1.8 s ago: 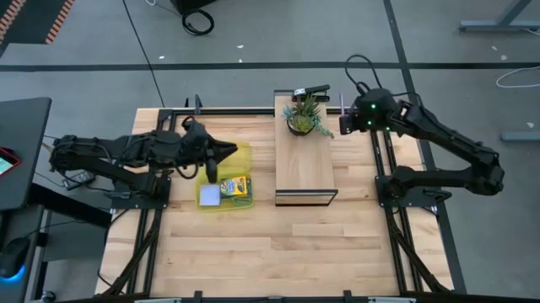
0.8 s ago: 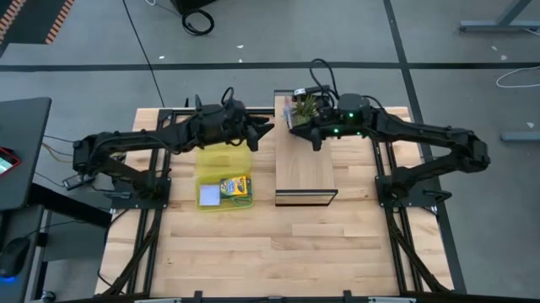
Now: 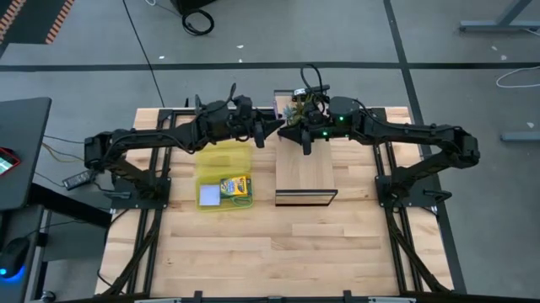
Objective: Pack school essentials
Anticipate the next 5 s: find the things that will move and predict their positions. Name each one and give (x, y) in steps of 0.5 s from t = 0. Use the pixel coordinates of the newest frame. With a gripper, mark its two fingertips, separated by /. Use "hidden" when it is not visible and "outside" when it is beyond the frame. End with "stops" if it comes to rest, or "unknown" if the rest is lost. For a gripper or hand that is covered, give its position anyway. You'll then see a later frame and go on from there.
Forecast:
light purple pen: (277, 120) (275, 120) (273, 120) (257, 146) (243, 170) (228, 189) (224, 199) (224, 201) (224, 203) stops
robot's left gripper: (281, 116)/(284, 121) (283, 118)/(283, 119) (279, 119)/(279, 121) (262, 147)/(262, 148) (246, 173)/(246, 175) (236, 194)/(237, 196) (229, 199)/(229, 202) (225, 199)/(226, 204) (226, 199)/(227, 204) (224, 203)/(226, 207) (221, 203)/(222, 207)
robot's right gripper: (278, 133)/(278, 131) (278, 133)/(278, 131) (282, 133)/(283, 128) (309, 116)/(311, 109) (334, 101)/(335, 94) (347, 97)/(348, 90) (347, 97)/(348, 90) (347, 97)/(348, 90) (348, 110)/(349, 103) (350, 122)/(350, 116) (358, 132)/(357, 127)

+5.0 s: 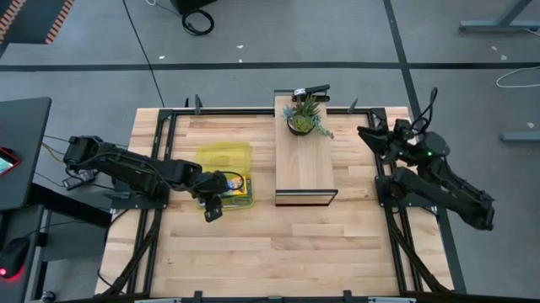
robot's left gripper: (221, 203)/(222, 207) (221, 202)/(222, 205) (221, 200)/(222, 203) (223, 200)/(223, 201) (220, 170)/(220, 170) (222, 157)/(222, 157) (215, 159)/(215, 159) stops
robot's right gripper: (358, 132)/(357, 127) (348, 142)/(347, 139) (343, 152)/(341, 149) (335, 161)/(335, 159) stops

